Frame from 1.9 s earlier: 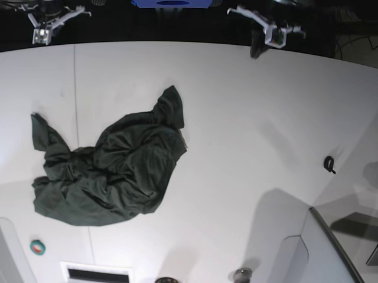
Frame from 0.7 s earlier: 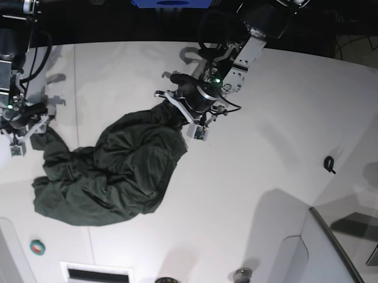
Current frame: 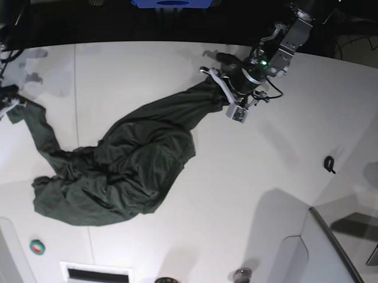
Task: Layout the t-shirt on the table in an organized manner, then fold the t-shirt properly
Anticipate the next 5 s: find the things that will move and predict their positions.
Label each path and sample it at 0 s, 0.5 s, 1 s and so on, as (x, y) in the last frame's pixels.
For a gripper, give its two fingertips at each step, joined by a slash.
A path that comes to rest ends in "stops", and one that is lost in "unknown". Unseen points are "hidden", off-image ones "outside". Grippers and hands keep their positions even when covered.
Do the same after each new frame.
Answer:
dark green t-shirt: (118, 163) (121, 163) (124, 163) (132, 161) (146, 155) (152, 153) (157, 152) stops
robot's left gripper: (219, 103)/(219, 103) (230, 93)/(229, 93) (226, 118)/(225, 118) (263, 90)/(263, 90) (302, 97)/(302, 97) (337, 100)/(336, 100) (343, 98)/(332, 101) (303, 112)/(286, 114) (230, 134)/(230, 134) (235, 147)/(225, 148) (242, 167)/(232, 170)
robot's right gripper: (3, 121)/(3, 121) (14, 134)/(3, 132) (43, 151)/(22, 148) (38, 132)/(37, 132) outside outside (35, 174)/(9, 179) (94, 169)/(69, 185) (89, 165)/(66, 176) (95, 167)/(72, 179) (99, 184)/(75, 194)

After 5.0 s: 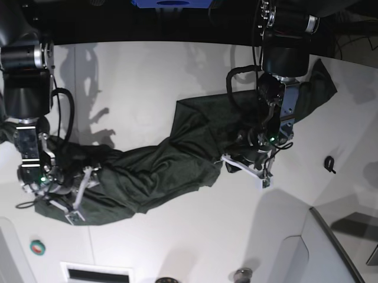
dark green t-shirt: (158, 152) (158, 152) (156, 152) (162, 159) (168, 128) (179, 114) (186, 108) stops
robot's left gripper: (241, 166)/(231, 169) (220, 166)/(210, 168) (203, 166)/(203, 166) (239, 212)/(239, 212) (335, 204)/(334, 204) (278, 166)/(278, 166) (278, 156)/(268, 153) (281, 146)/(258, 140) (271, 147)/(248, 140) (269, 133)/(243, 126) (258, 134)/(256, 134)
robot's right gripper: (101, 185)/(77, 195) (112, 170)/(93, 177) (103, 185)/(101, 186) (84, 190)/(81, 192) (170, 105)/(169, 108) (195, 110)/(194, 113) (168, 115)/(167, 118) stops

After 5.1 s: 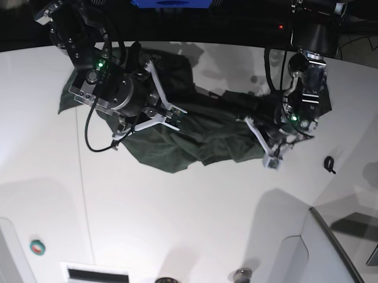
dark green t-shirt: (186, 110) (220, 124) (253, 139) (252, 153) (241, 168) (218, 172) (213, 172) (213, 172) (213, 172) (205, 169) (186, 162)
small black clip: (330, 165) (330, 165) (330, 165) (331, 170) (332, 177) stops
robot's left gripper: (260, 140)/(258, 139) (301, 194)/(299, 193) (368, 243)/(366, 242) outside/(266, 282) (151, 250)/(150, 248) (126, 260)/(116, 237) (251, 223)/(228, 195) (303, 127)/(303, 127) (298, 106)/(298, 106) (296, 99)/(296, 99) (303, 101)/(303, 101)
robot's right gripper: (167, 111)/(166, 114) (200, 102)/(199, 105) (255, 70)/(255, 73) (189, 137)/(188, 139) (152, 128)/(151, 129) (157, 117)/(157, 118) (153, 144)/(139, 156) (173, 147)/(149, 162) (154, 173)/(128, 175) (136, 172)/(135, 172) (63, 186)/(61, 186)

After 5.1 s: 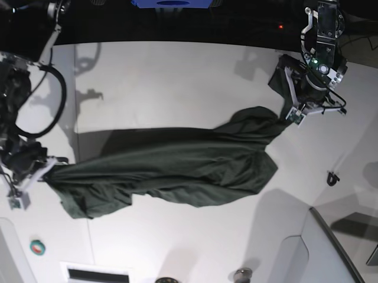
dark green t-shirt: (183, 162) (161, 152) (156, 151) (152, 149) (151, 148) (146, 149) (138, 149) (136, 149) stops
robot's left gripper: (303, 107)/(303, 107) (303, 109)/(303, 109) (334, 97)/(334, 97) (332, 83)/(332, 83) (332, 84)/(332, 84) (334, 92)/(334, 91) (334, 92)/(334, 92) (329, 92)/(329, 92) (329, 91)/(329, 91) (326, 91)/(326, 91) (252, 115)/(252, 115)
robot's right gripper: (54, 182)/(53, 182) (34, 137)/(28, 135) (152, 111)/(134, 130) (170, 126)/(153, 142) (160, 124)/(159, 125) (110, 151)/(109, 152) (54, 109)/(44, 113) (136, 94)/(119, 112) (156, 104)/(146, 114) (78, 113)/(77, 114) (20, 94)/(13, 95)

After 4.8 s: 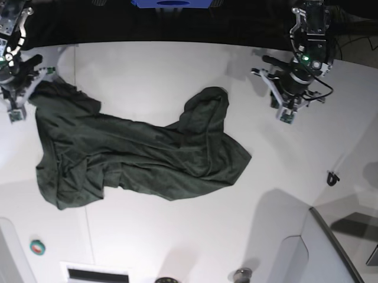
dark green t-shirt: (133, 149) (133, 147) (138, 143) (142, 133) (153, 128) stops
robot's left gripper: (274, 107)/(274, 107) (228, 125)/(228, 125) (247, 105)/(247, 105) (270, 101)/(270, 101) (288, 96)/(288, 96) (289, 96)/(289, 96) (291, 97)/(291, 97) (293, 96)/(293, 96) (294, 105)/(294, 105) (293, 104)/(293, 104) (293, 102)/(293, 102)
robot's right gripper: (34, 99)/(32, 99) (25, 115)/outside (34, 127)/(14, 116) (52, 130)/(52, 130) (42, 125)/(42, 125) (63, 120)/(62, 120) (55, 118)/(55, 118) (41, 125)/(41, 125) (27, 129)/(18, 127) (45, 122)/(29, 108) (56, 135)/(42, 120)

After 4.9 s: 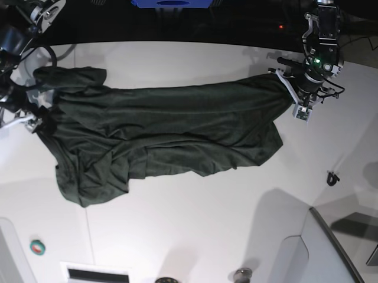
dark green t-shirt: (155, 127) (155, 127) (155, 127) (155, 127) (155, 127) (154, 128) (152, 122) (153, 139) (158, 209) (152, 173) (155, 179)
robot's left gripper: (293, 102)/(293, 102) (291, 104)/(291, 104) (300, 116)/(285, 115) (292, 73)/(267, 78) (284, 85)/(263, 94) (276, 109)/(275, 109) (288, 91)/(287, 91) (279, 157)/(278, 157) (317, 245)/(315, 244) (292, 99)/(291, 99) (285, 163)/(284, 162)
robot's right gripper: (54, 132)/(40, 118) (56, 134)/(47, 122) (64, 123)/(64, 122) (65, 123)/(64, 122) (64, 123)/(64, 122) (55, 120)/(54, 120) (35, 108)/(34, 108) (42, 182)/(41, 182) outside (48, 108)/(47, 109) (41, 188)/(40, 189)

